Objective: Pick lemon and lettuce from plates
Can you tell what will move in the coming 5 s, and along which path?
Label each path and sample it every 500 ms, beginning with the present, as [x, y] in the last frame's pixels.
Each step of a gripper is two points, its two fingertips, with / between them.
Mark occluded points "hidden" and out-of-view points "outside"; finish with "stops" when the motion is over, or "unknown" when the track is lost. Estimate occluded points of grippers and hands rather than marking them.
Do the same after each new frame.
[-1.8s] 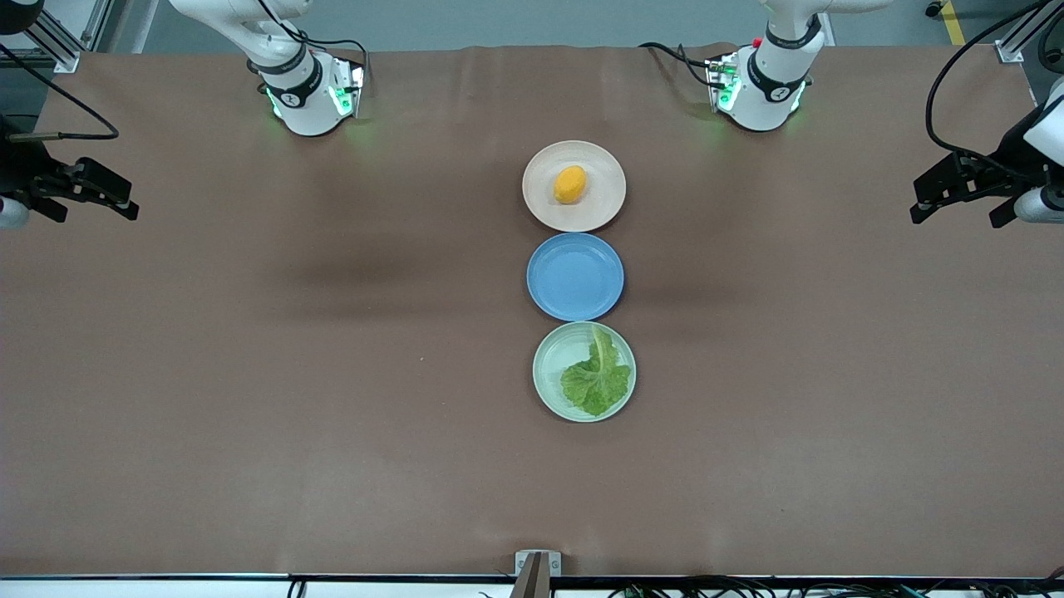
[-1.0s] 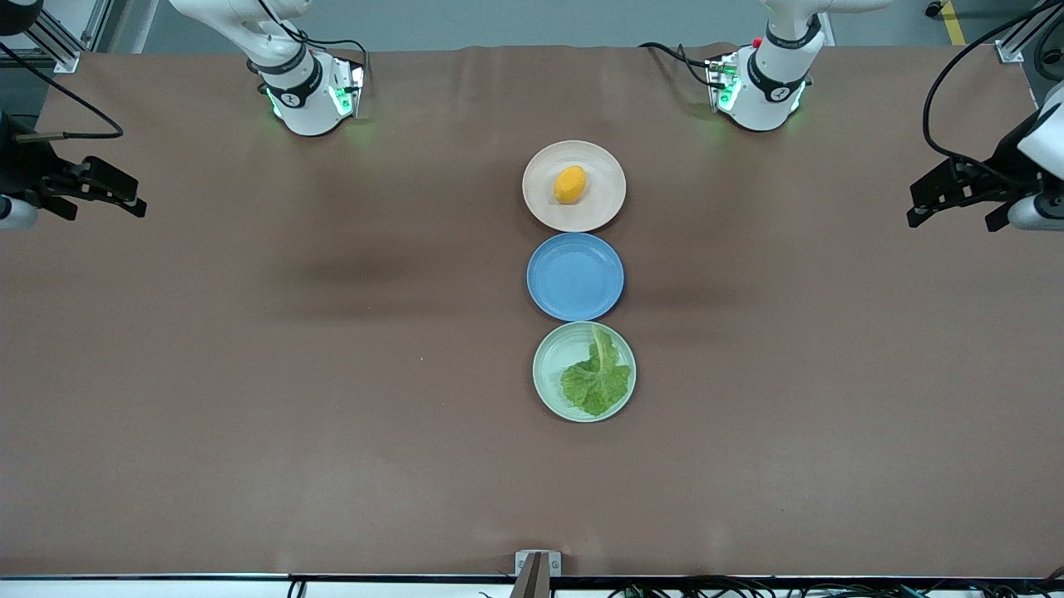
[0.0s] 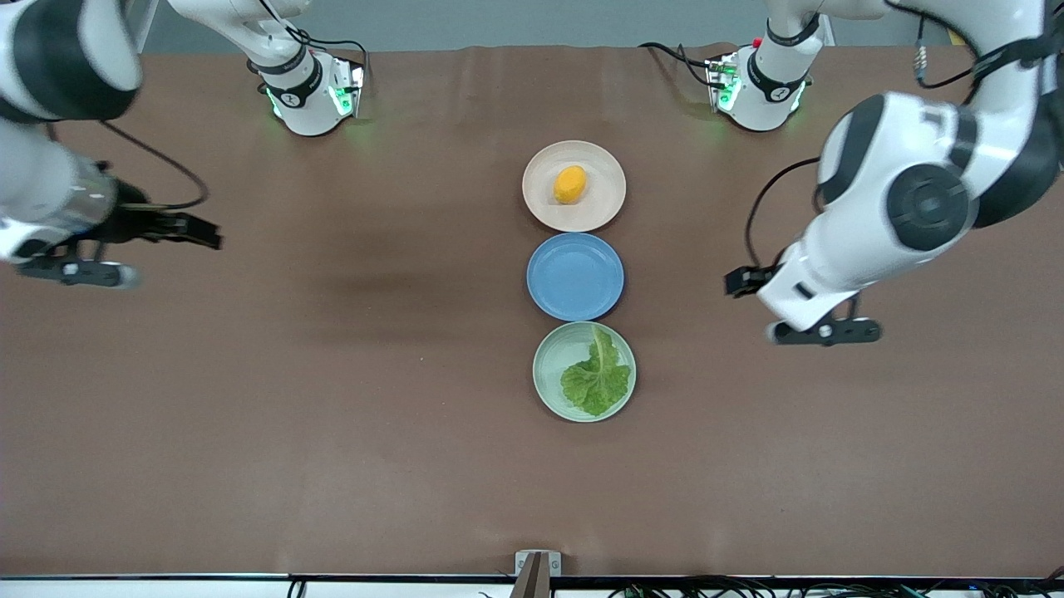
yellow lemon: [569, 184] [569, 184] [569, 184] [569, 184] [569, 184] [569, 184] [569, 185] [569, 189] [520, 206] [389, 291] [309, 314]
green lettuce leaf: [595, 375] [595, 375] [595, 375] [595, 375] [595, 375] [595, 375] [595, 376] [595, 377] [595, 372] [602, 369] [689, 359]
robot's left gripper: [737, 292]/[796, 291] [650, 347]/[699, 325] [596, 405]/[619, 364] [574, 407]/[590, 366] [571, 400]/[586, 365] [571, 396]/[586, 361] [573, 387]/[586, 358] [575, 380]/[581, 365] [576, 368]/[577, 365] [581, 364]/[582, 361] [656, 364]/[657, 361]
robot's right gripper: [163, 236]/[220, 243] [367, 190]/[415, 212] [503, 160]/[541, 184] [539, 160]/[575, 181] [548, 166]/[582, 186] [551, 176]/[584, 194] [555, 177]/[584, 193] [557, 187]/[578, 200] [509, 207]/[535, 221] [374, 287]/[403, 295] [274, 319]/[303, 321]

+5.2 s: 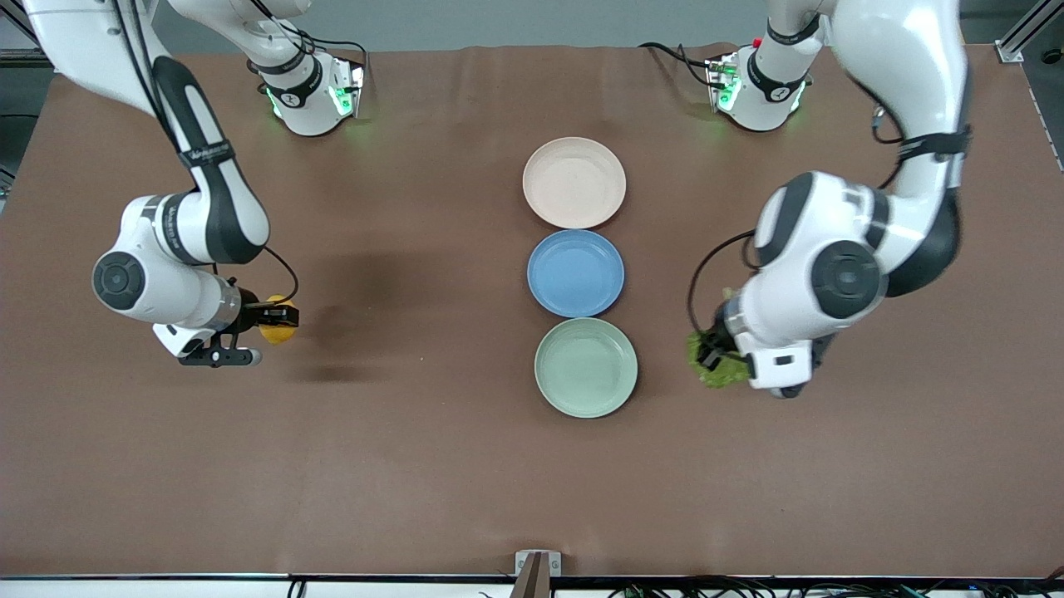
green lettuce leaf: [723, 355] [755, 345] [779, 334] [769, 328] stops
robot's left gripper: [702, 343]/[704, 340] [767, 320]/[770, 318] [771, 318]/[774, 317] [760, 310]/[763, 309] [753, 311]/[759, 310] [751, 318]/[785, 308] [792, 290]/[842, 283] [849, 246]/[907, 242] [906, 233]/[969, 231] [916, 249]/[984, 248] [923, 247]/[992, 246]
robot's right gripper: [265, 322]/[293, 322] [279, 326]/[305, 325] [281, 326]/[307, 324] [272, 326]/[312, 323] [232, 324]/[278, 319] [146, 297]/[201, 294] [90, 293]/[151, 293] [92, 274]/[152, 273] [79, 256]/[142, 256] [83, 235]/[147, 233] [71, 226]/[137, 225]

